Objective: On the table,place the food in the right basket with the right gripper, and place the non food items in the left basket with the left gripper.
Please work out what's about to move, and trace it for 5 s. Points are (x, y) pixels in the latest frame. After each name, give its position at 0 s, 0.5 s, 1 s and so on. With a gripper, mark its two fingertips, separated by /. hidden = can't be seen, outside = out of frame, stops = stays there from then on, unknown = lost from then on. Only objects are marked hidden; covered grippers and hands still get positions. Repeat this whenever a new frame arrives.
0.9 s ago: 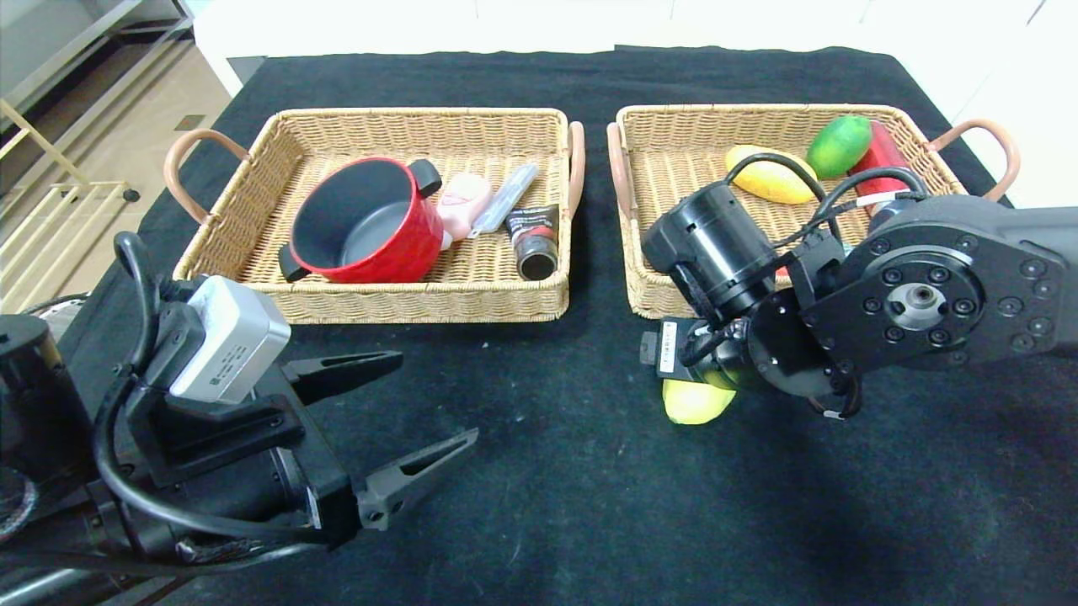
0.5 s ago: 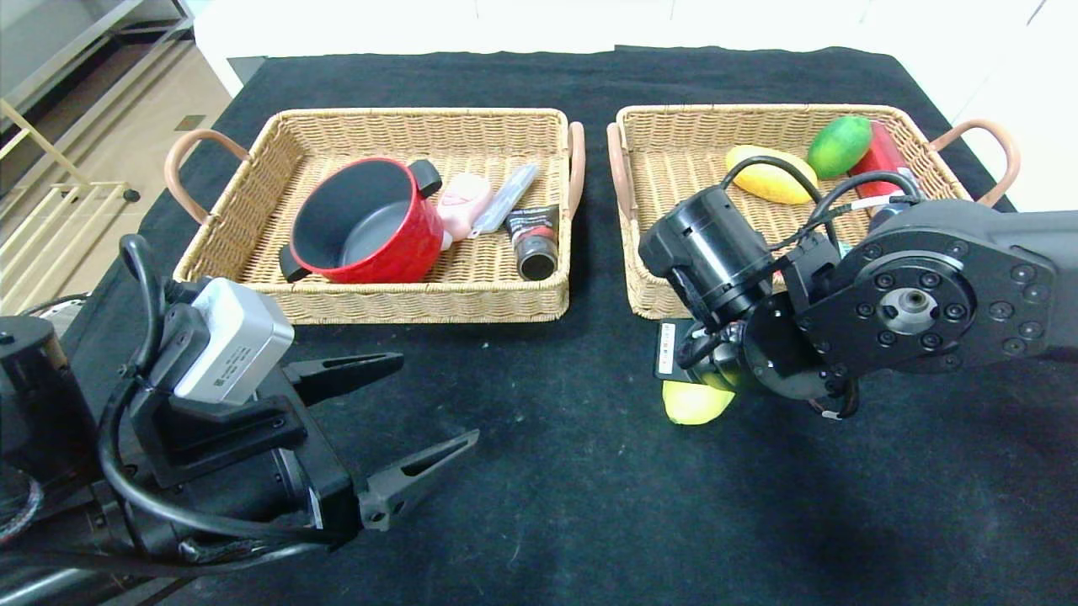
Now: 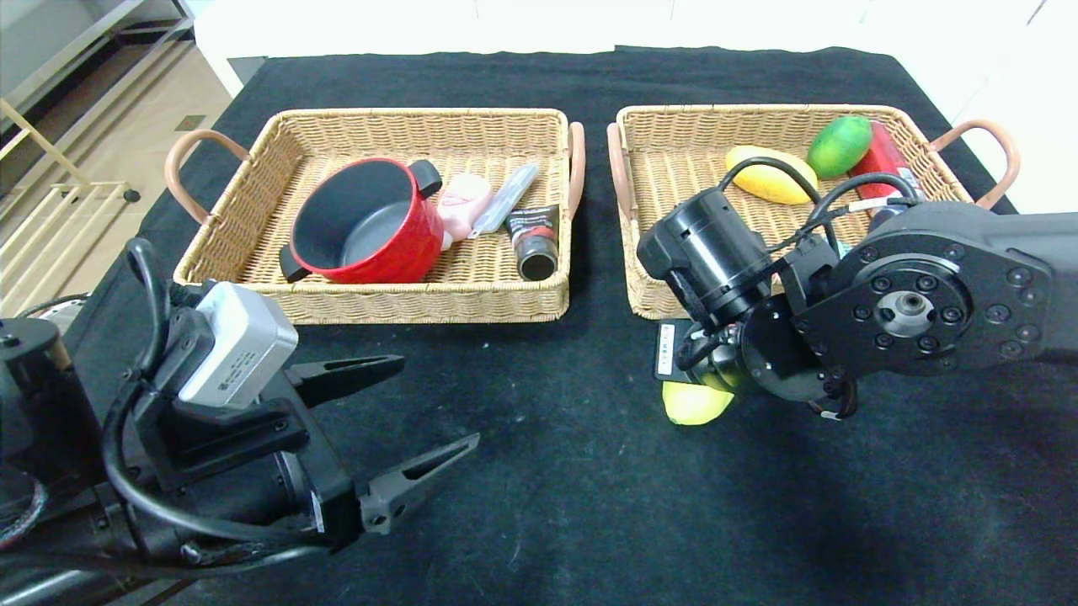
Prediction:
yellow lemon: (699, 389) (701, 387) (716, 362) (729, 272) (702, 217) (699, 219) (696, 221) stops
left gripper: (480, 436)/(406, 359) (480, 438)/(407, 360) (480, 438)/(408, 360) (478, 436)/(404, 357) (475, 431)/(399, 352) (475, 431)/(399, 352) (475, 431)/(399, 352) (475, 431)/(399, 352) (475, 432)/(400, 353) (473, 430)/(399, 352) (466, 418)/(389, 342)
right gripper: (670, 375)/(728, 394) (672, 372)/(729, 392) (687, 342)/(741, 367) (701, 252)/(752, 279) (675, 199)/(731, 221) (672, 202)/(728, 222) (669, 205)/(725, 224) (666, 205)/(724, 224) (662, 199)/(730, 221) (664, 200)/(738, 224) (689, 230)/(754, 252)

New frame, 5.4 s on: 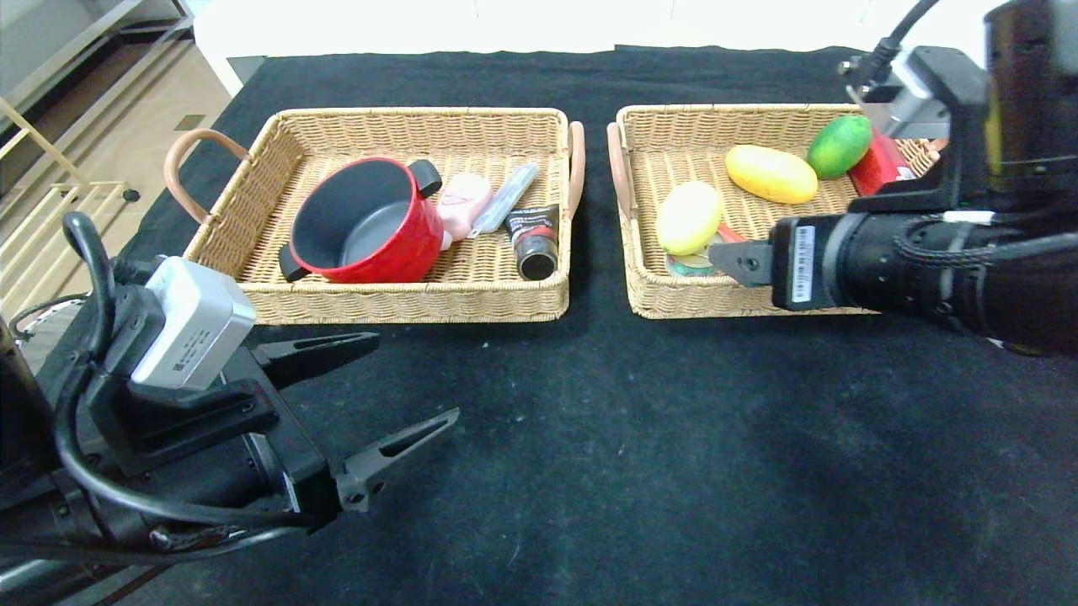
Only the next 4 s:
left gripper: (460, 409)/(381, 335) (382, 417)/(287, 349) (147, 542)/(35, 441) outside outside outside outside outside outside
right gripper: (709, 254)/(766, 274) (883, 323)/(926, 342) outside outside outside outside outside outside outside

